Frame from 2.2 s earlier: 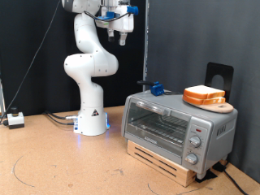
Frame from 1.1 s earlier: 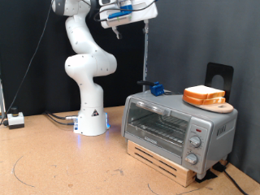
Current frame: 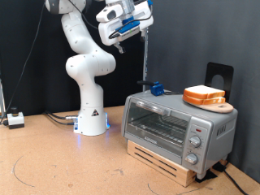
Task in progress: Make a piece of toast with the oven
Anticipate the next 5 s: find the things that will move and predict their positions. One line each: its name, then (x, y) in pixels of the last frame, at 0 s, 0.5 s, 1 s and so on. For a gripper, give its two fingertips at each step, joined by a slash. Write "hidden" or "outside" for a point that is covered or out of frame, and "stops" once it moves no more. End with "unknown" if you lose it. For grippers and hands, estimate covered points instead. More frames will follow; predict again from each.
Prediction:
glass oven door with grey handle: (156, 128) (156, 128) (156, 128) (156, 128) (156, 128) (156, 128) (155, 128) (150, 133) (145, 139) (141, 145) (138, 152)
gripper: (124, 51)/(142, 42) (121, 66)/(139, 57) (121, 73)/(139, 63) (122, 87)/(139, 78) (124, 100)/(141, 90) (124, 109)/(140, 101) (123, 111)/(140, 103) (110, 119)/(130, 112) (104, 133)/(125, 127) (99, 144)/(122, 138) (97, 158)/(121, 153)

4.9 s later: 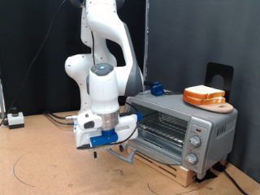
glass oven door with grey handle: (139, 151) (137, 156) (136, 161) stops
gripper: (97, 155)/(120, 150) (96, 166)/(120, 161) (94, 174)/(118, 169) (85, 178)/(110, 174) (82, 174)/(107, 167) (91, 153)/(112, 139) (91, 131)/(109, 113) (98, 119)/(112, 100) (115, 101)/(118, 81) (122, 92)/(119, 75) (136, 73)/(125, 63)

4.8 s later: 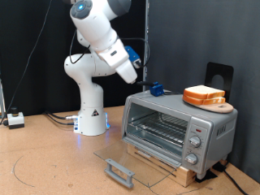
gripper: (132, 80)/(122, 68) (141, 67)/(129, 60) (147, 63)/(134, 59) (147, 57)/(136, 53) (148, 55)/(139, 51) (150, 58)/(142, 54) (154, 72)/(146, 67) (158, 80)/(149, 75) (161, 85)/(152, 80) (163, 88)/(154, 84) (163, 90)/(154, 85)

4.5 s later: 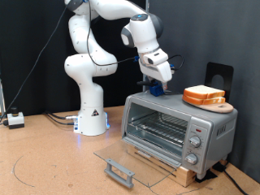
black-handled spatula with blue grip block: (158, 89) (159, 88) (160, 88) (160, 87) (161, 88) (162, 89) stops
gripper: (163, 88)/(154, 84) (163, 90)/(154, 85) (163, 94)/(154, 88) (164, 96)/(155, 90) (163, 94)/(158, 91) (162, 93)/(156, 90) (156, 91)/(148, 86) (160, 88)/(152, 82) (164, 88)/(155, 82) (168, 93)/(160, 88) (171, 94)/(163, 89)

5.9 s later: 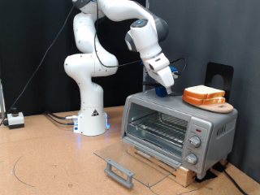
black-handled spatula with blue grip block: (164, 90) (164, 90) (163, 90) (163, 90) (163, 90) (163, 90) (163, 90) (163, 87) (162, 82) (160, 79) (149, 79)
gripper: (168, 92)/(161, 87) (166, 92)/(159, 86) (164, 91)/(160, 87) (164, 91)/(160, 87) (167, 92)/(159, 87) (166, 93)/(158, 88) (166, 94)/(158, 89) (164, 93)/(160, 90) (164, 91)/(160, 88) (161, 79)/(157, 76) (155, 79)/(151, 77)

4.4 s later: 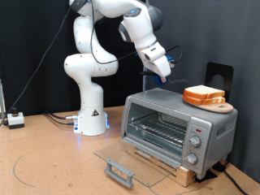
black-handled spatula with blue grip block: (162, 78) (151, 79) (140, 80) (122, 80) (114, 80) (122, 83) (135, 89) (147, 93) (154, 92) (158, 91) (160, 90)
gripper: (163, 80)/(159, 78) (158, 79)/(154, 76) (141, 82)/(139, 79) (121, 83)/(121, 80) (111, 84)/(110, 81) (119, 82)/(116, 80) (133, 92)/(130, 89) (148, 96)/(144, 93) (153, 95)/(150, 92) (158, 94)/(154, 91) (160, 92)/(156, 90)

